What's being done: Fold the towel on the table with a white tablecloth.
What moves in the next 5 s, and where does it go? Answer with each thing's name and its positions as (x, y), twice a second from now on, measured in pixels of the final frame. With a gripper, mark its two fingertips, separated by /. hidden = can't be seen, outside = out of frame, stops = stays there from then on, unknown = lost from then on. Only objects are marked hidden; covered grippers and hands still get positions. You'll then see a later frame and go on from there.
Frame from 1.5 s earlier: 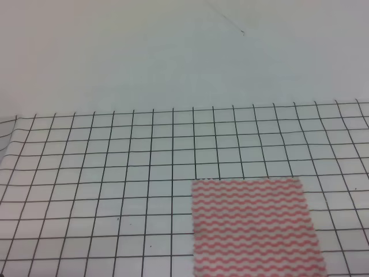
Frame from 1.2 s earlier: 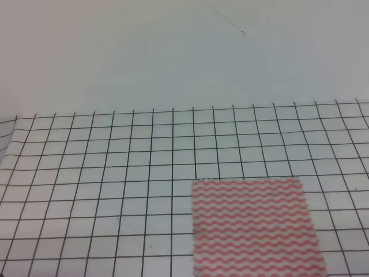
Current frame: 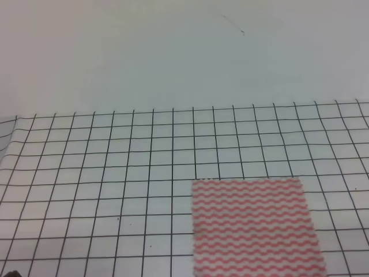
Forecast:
left gripper: (15, 271)/(20, 276) (28, 267)/(36, 274) (41, 263)/(52, 272) (39, 254)/(52, 265) (40, 229)/(52, 241) (88, 219)/(92, 233) (111, 217)/(112, 232) (129, 217)/(129, 232) (129, 218)/(129, 233) stops
right gripper: outside outside outside outside outside (349, 239)/(352, 253) (341, 242)/(344, 256) (330, 247)/(333, 260) (314, 254)/(316, 267) (313, 254)/(316, 267) (314, 253)/(317, 271)

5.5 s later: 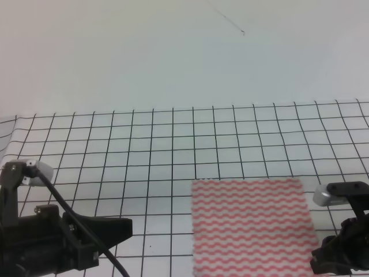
pink and white wavy towel: (254, 226) (253, 225) (249, 217) (247, 208) (248, 203) (250, 201) stops
right gripper: (313, 253)/(314, 272) (310, 246)/(313, 264) (301, 215)/(304, 230) (285, 189)/(291, 205) (286, 182)/(293, 196) (287, 179)/(293, 193) (276, 180)/(280, 191) (272, 188)/(276, 197) (274, 192)/(279, 200) (267, 173)/(272, 181) (256, 187)/(261, 194)

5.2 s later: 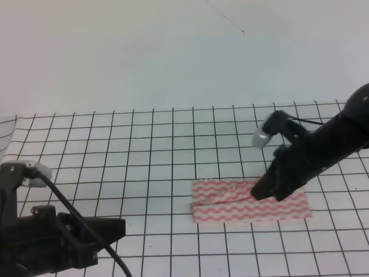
left gripper: (124, 220)/(124, 235) (125, 223)/(125, 238) (126, 226)/(126, 241) (128, 231)/(127, 246) (130, 233)/(129, 248) (130, 233)/(130, 248) (131, 234)/(130, 249) (131, 234)/(130, 249) (131, 234)/(130, 249) (134, 240)/(134, 255) (138, 232)/(137, 248)
right gripper: (251, 193)/(257, 200) (243, 189)/(254, 195) (235, 184)/(251, 190) (230, 192)/(248, 196) (223, 199)/(241, 203) (223, 192)/(240, 198) (224, 187)/(240, 195) (210, 186)/(228, 193) (205, 187)/(222, 194) (221, 157)/(235, 171) (267, 133)/(277, 147)

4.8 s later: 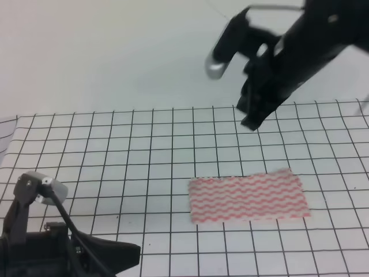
left gripper: (140, 247)/(138, 263) (136, 203)/(135, 217) (147, 173)/(144, 187) (177, 182)/(173, 199) (202, 188)/(197, 207) (206, 181)/(202, 198) (207, 181)/(203, 198) (208, 183)/(203, 200) (209, 185)/(203, 202) stops
right gripper: (239, 108)/(251, 129) (286, 157)/(293, 168) (298, 169)/(300, 181) (306, 161)/(308, 172) (312, 162)/(314, 173) (312, 196)/(313, 206) (308, 205)/(309, 214) (304, 202)/(305, 212) (300, 200)/(301, 209) (297, 199)/(298, 209) (299, 204)/(301, 214)

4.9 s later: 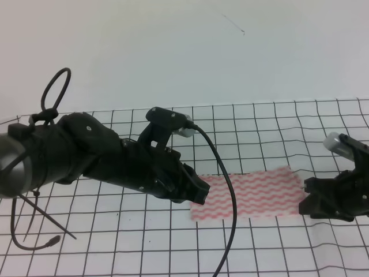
pink and white wavy towel: (249, 195) (248, 195) (247, 195) (247, 195) (244, 195) (237, 195) (228, 195) (219, 195) stops
left gripper: (209, 186)/(203, 203) (209, 186)/(203, 203) (209, 187)/(203, 203) (209, 187)/(203, 203) (199, 173)/(194, 188) (182, 154)/(176, 166) (171, 155)/(167, 166) (161, 155)/(158, 166) (162, 156)/(158, 167) stops
right gripper: (299, 205)/(301, 214) (298, 202)/(299, 212) (298, 198)/(299, 207) (299, 192)/(299, 202) (289, 191)/(290, 201) (262, 197)/(264, 206) (225, 203)/(226, 213) (187, 210)/(189, 219) (202, 190)/(207, 198) (218, 171)/(224, 178) (219, 160)/(226, 166)

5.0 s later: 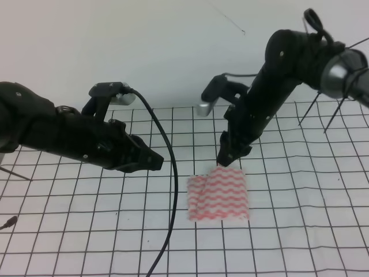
pink and white wavy towel: (219, 195) (218, 196) (216, 196) (210, 193) (210, 192) (210, 192) (210, 193) (210, 193) (210, 195) (209, 199) (201, 207)
left gripper: (163, 159)/(160, 169) (164, 160)/(160, 170) (164, 160)/(160, 171) (164, 160)/(160, 170) (164, 159)/(160, 170) (162, 160)/(158, 171) (140, 151)/(137, 161) (130, 146)/(128, 157) stops
right gripper: (218, 160)/(225, 166) (210, 166)/(217, 171) (203, 170)/(210, 175) (195, 165)/(203, 171) (203, 152)/(211, 157) (208, 171)/(217, 174) (204, 201)/(219, 204) (201, 213)/(219, 214) (202, 218)/(219, 220) (199, 209)/(218, 213) (187, 209)/(209, 214)

